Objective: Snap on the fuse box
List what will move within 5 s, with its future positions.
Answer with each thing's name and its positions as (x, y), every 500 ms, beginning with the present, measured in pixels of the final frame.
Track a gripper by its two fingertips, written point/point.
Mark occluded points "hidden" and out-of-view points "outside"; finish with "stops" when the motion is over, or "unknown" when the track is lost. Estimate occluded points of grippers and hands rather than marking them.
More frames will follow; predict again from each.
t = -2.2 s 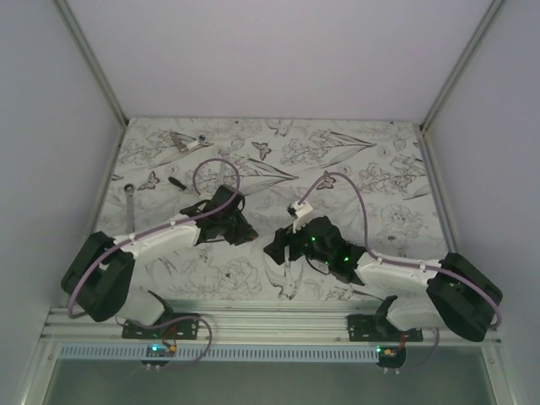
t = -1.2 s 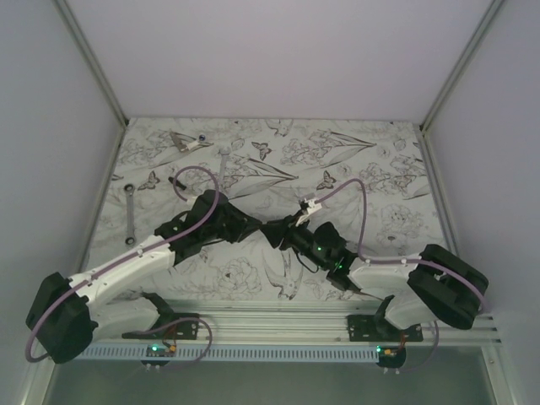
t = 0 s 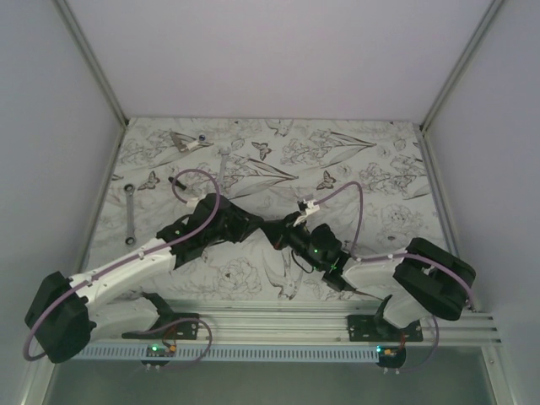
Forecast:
robot's left gripper: (258, 224)/(261, 218) (244, 235)/(258, 221) (225, 237)/(247, 224) (218, 238)/(241, 226) stops
robot's right gripper: (260, 223)/(261, 222) (277, 223)/(278, 223) (296, 229)/(297, 229) (300, 241)/(301, 241) (301, 241)/(302, 240) (301, 241)/(302, 241) (300, 241)/(301, 240) (300, 241)/(301, 240) (299, 241)/(300, 240) (299, 240)/(300, 240) (303, 239)/(306, 238)

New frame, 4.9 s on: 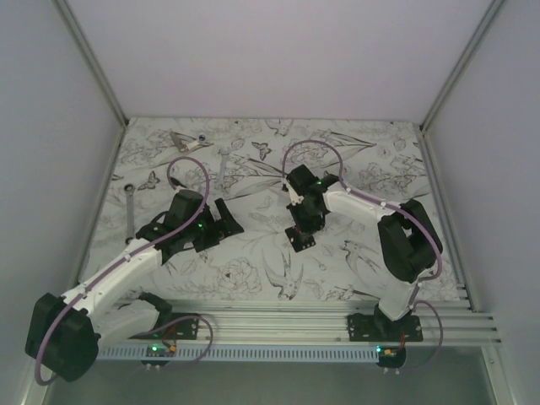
robot's right gripper: (302, 239)/(304, 238) (303, 240)/(305, 239) (302, 241)/(303, 241) (300, 241)/(300, 241) (299, 242)/(299, 241) (294, 242)/(299, 240) (294, 242)/(299, 239) (294, 238)/(297, 237) (294, 236)/(294, 235) (293, 234)/(293, 234) (296, 236)/(299, 235)

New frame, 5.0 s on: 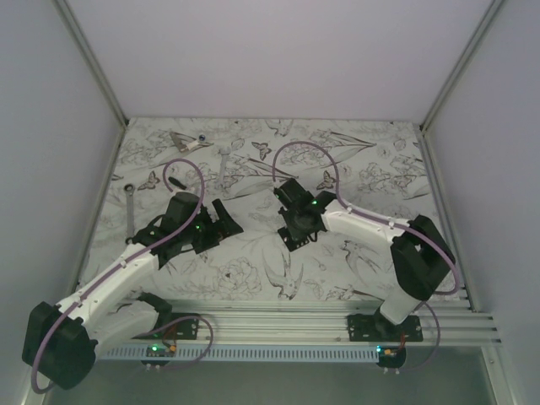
black fuse box base: (294, 237) (294, 236) (291, 235) (288, 242) stops
clear fuse box cover: hidden hidden hidden hidden hidden hidden (287, 196) (291, 199) (296, 206) (292, 226) (288, 238)
robot's right gripper: (295, 236)/(299, 234) (294, 239)/(298, 237) (292, 238)/(292, 237) (287, 241)/(289, 240) (278, 238)/(292, 229) (281, 209)/(305, 198) (272, 197)/(295, 188) (285, 202)/(305, 196) (291, 205)/(306, 200) (290, 226)/(305, 217) (287, 244)/(302, 235)

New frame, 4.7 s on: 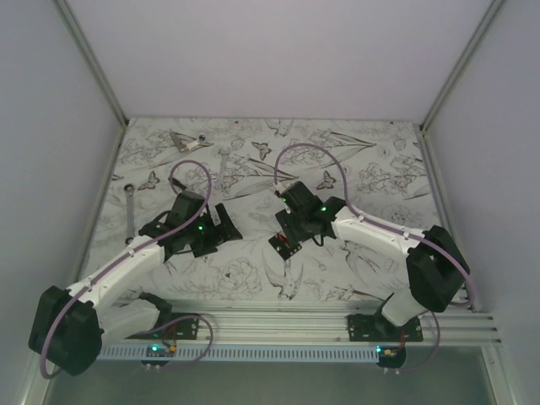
robot's left gripper: (217, 248)/(241, 236) (220, 249)/(243, 237) (222, 249)/(246, 237) (234, 242)/(257, 231) (264, 234)/(276, 230) (272, 240)/(280, 238) (275, 241)/(280, 240) (275, 244)/(280, 242) (281, 243)/(285, 242) (256, 244)/(278, 238) (168, 225)/(195, 212)
robot's right gripper: (290, 240)/(305, 231) (285, 244)/(300, 236) (281, 248)/(300, 239) (293, 236)/(308, 231) (298, 241)/(306, 239) (293, 243)/(299, 242) (292, 244)/(297, 244) (292, 245)/(297, 244) (295, 256)/(302, 255) (300, 235)/(323, 229) (358, 205)/(387, 212)

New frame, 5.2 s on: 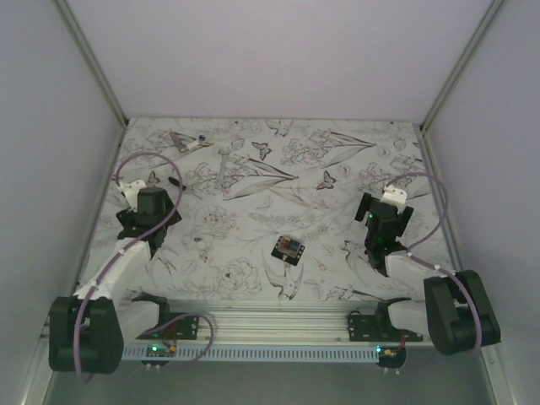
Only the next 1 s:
robot's left gripper: (141, 228)/(168, 213) (158, 213)/(186, 208) (168, 208)/(196, 208)
robot's right gripper: (368, 206)/(397, 215) (372, 200)/(399, 207) (357, 198)/(384, 198)

